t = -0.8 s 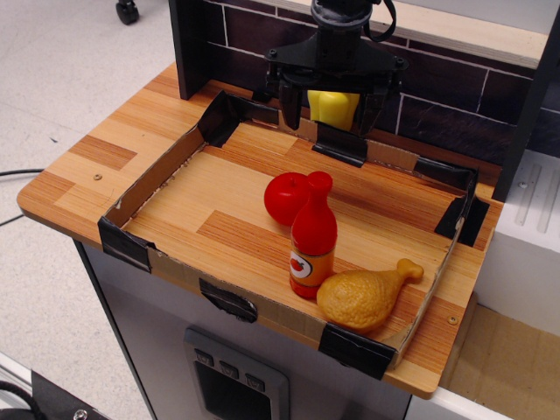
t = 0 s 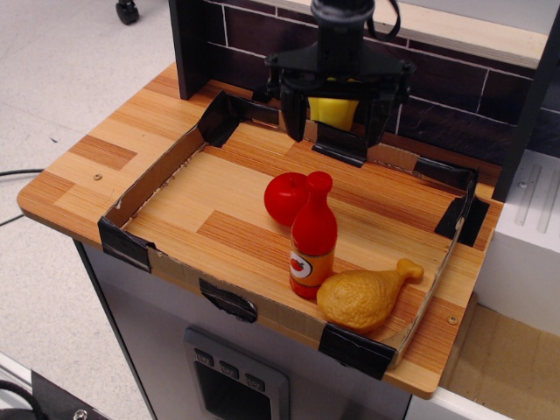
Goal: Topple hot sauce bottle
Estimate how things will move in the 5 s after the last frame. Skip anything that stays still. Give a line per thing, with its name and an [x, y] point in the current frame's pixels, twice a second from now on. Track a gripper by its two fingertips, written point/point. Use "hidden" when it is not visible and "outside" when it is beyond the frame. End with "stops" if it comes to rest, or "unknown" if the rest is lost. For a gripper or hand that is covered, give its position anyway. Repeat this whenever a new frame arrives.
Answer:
red hot sauce bottle: [313, 240] [313, 240] [313, 240] [313, 240] [313, 240] [275, 226] [217, 206] [197, 197] [199, 187] [192, 187] [174, 187]
black robot gripper: [296, 141]/[373, 145] [295, 154]/[373, 169] [287, 171]/[364, 195] [282, 192]/[347, 216] [297, 202]/[331, 213] [258, 187]/[293, 195] [203, 162]/[237, 167] [193, 150]/[227, 156] [203, 143]/[235, 146] [199, 145]/[233, 149] [181, 144]/[240, 148]

